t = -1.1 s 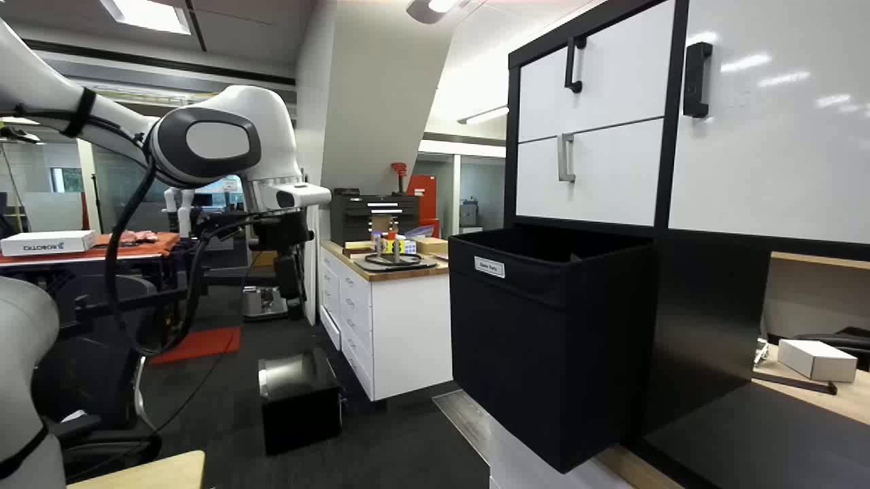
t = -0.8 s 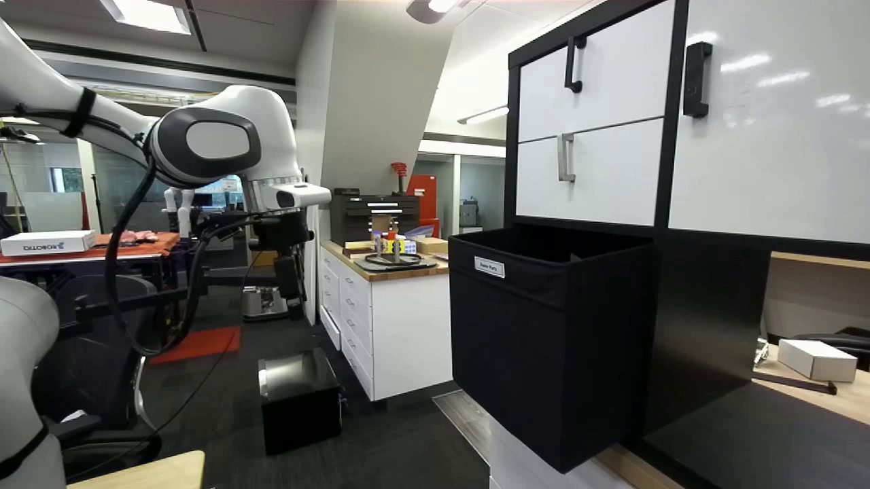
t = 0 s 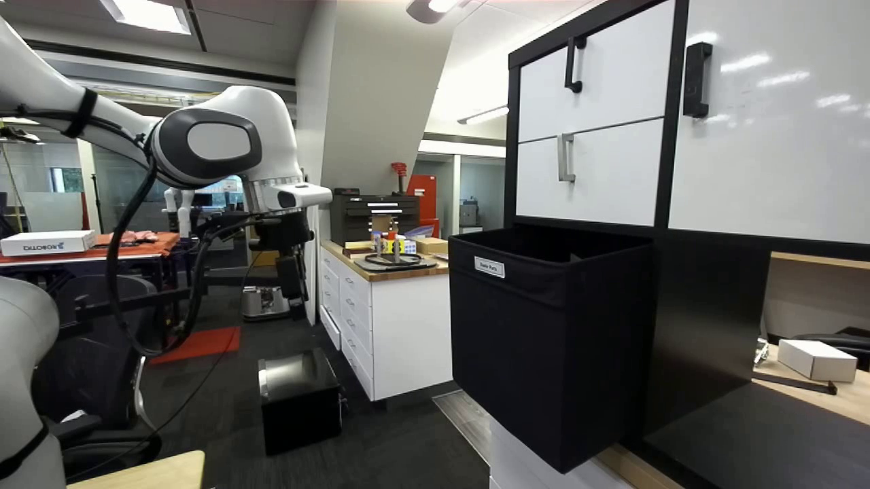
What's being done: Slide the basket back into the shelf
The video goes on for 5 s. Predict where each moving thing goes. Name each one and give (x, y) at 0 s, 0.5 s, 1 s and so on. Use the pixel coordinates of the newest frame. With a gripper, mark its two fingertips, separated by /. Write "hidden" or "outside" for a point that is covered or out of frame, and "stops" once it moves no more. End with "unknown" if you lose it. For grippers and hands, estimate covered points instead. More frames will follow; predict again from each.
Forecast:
black fabric basket: (552, 334) (552, 334) (552, 334) (552, 334) (553, 334) (557, 333) (568, 329) (578, 325) (583, 323) (588, 321) (590, 321)
gripper: (300, 318)/(303, 301) (330, 331)/(330, 313) (383, 345)/(375, 327) (442, 352)/(426, 334) (487, 361)/(468, 347) (506, 364)/(480, 347) (521, 358)/(496, 342) (538, 348)/(525, 340) (547, 342)/(547, 342) (551, 342)/(551, 342) (530, 337)/(521, 332)

